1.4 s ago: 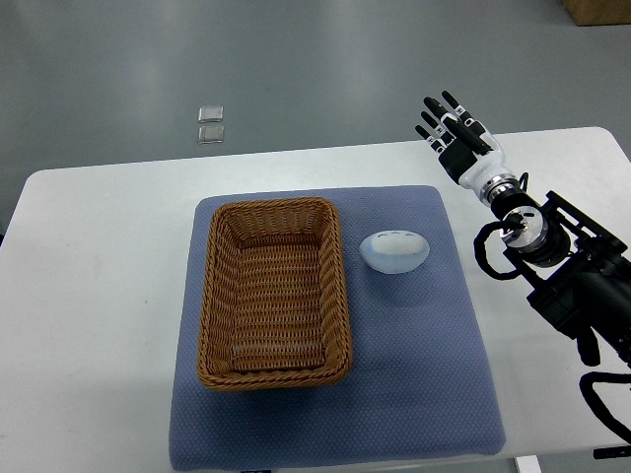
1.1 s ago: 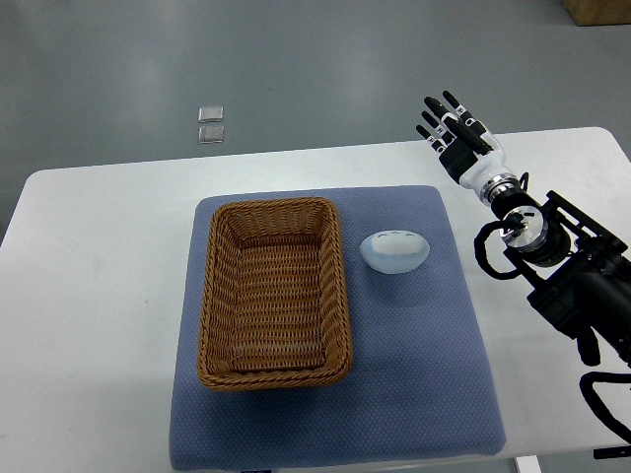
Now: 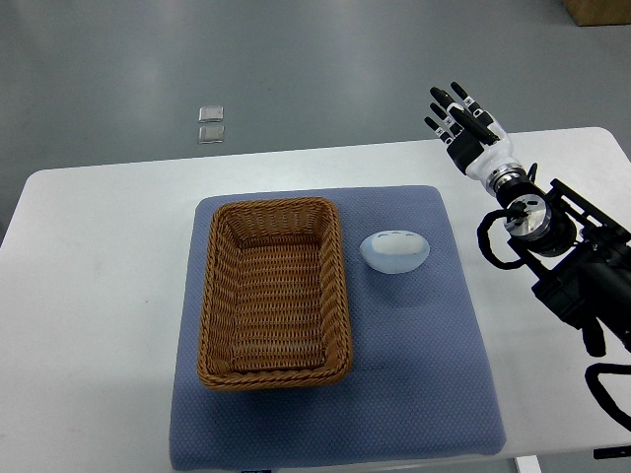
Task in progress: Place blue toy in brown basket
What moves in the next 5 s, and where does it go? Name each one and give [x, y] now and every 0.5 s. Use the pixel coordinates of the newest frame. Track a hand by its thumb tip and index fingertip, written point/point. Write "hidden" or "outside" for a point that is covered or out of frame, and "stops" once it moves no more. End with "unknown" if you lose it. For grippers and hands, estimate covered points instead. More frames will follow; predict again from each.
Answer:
light blue plush toy: [394, 251] [394, 251] [394, 251] [394, 251] [394, 251] [394, 251] [402, 236] [386, 229] [334, 234] [297, 243] [293, 252]
black and white robot hand: [455, 111]/[454, 85] [447, 156]/[430, 121] [440, 200]/[406, 157] [430, 239]/[386, 190] [412, 255]/[377, 209] [401, 266]/[374, 231] [404, 243]/[385, 214] [386, 232]/[370, 206] [334, 237]/[315, 211] [301, 253]/[275, 220] [319, 204]/[304, 160]

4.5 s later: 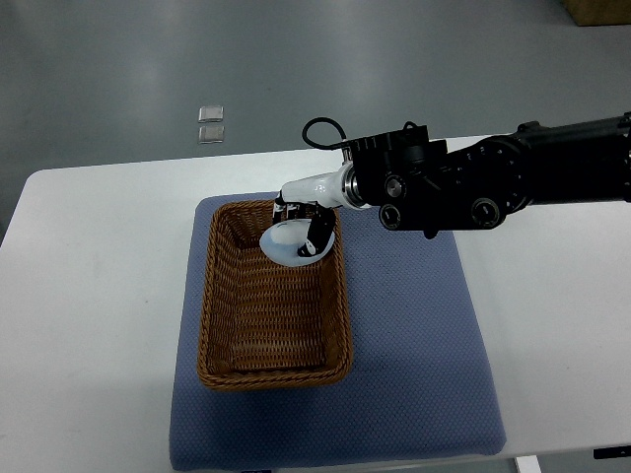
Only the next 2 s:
light blue plush toy: [297, 243] [293, 252] [290, 260] stops
black and white robot hand: [301, 253]/[275, 221] [319, 204]/[304, 161] [337, 156]/[332, 101] [382, 138]/[380, 92] [435, 127]/[432, 96]

